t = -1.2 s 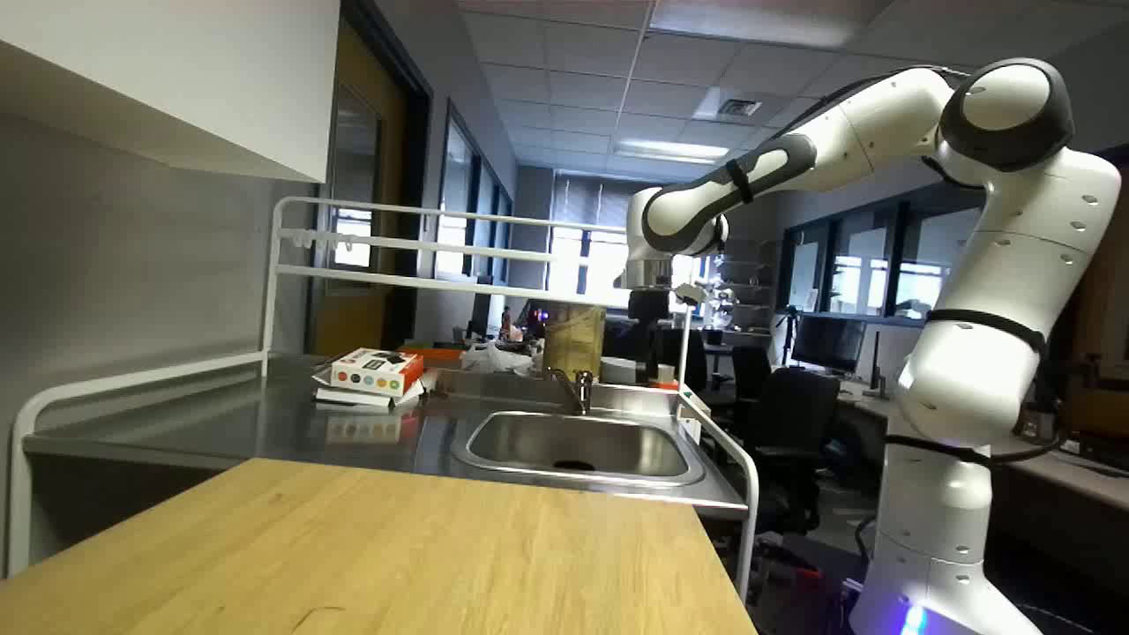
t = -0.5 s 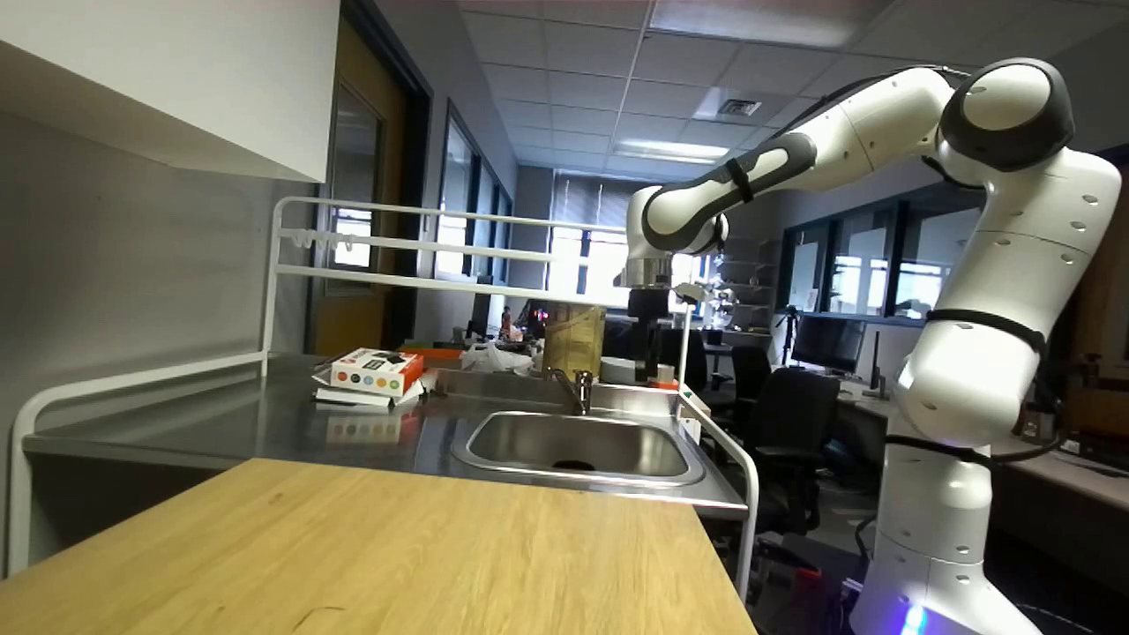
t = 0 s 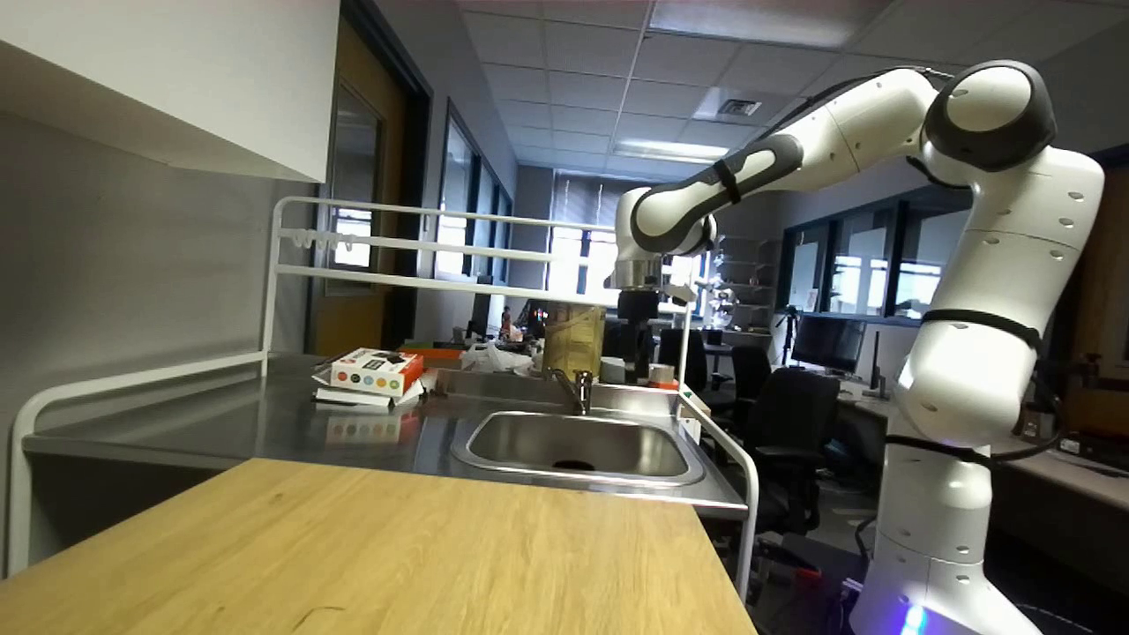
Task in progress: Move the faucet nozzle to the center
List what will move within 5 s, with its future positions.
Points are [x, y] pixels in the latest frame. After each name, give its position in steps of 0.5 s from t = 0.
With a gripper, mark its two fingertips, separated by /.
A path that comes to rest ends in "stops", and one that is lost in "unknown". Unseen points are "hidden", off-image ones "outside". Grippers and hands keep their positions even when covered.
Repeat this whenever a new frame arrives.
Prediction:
gripper: [643, 376]/[632, 382] [596, 362]/[570, 365] [561, 360]/[524, 358] [552, 365]/[512, 361] [549, 358]/[509, 353] [559, 365]/[519, 363] [572, 382]/[533, 381] [564, 392]/[548, 392] [559, 393]/[554, 393] [562, 397]/[557, 397] [572, 405]/[568, 405]

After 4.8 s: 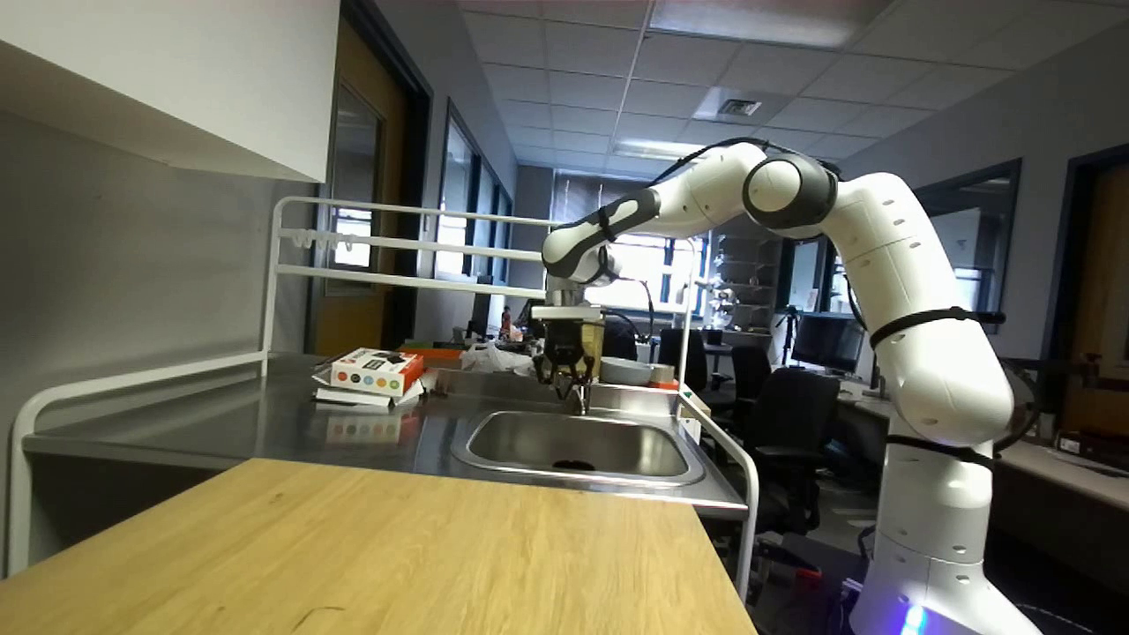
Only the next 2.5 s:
gripper: [567, 401]/[562, 401] [579, 409]/[574, 409] [581, 410]/[577, 410] [590, 409]/[568, 408] [599, 401]/[558, 399] [597, 391]/[556, 387]

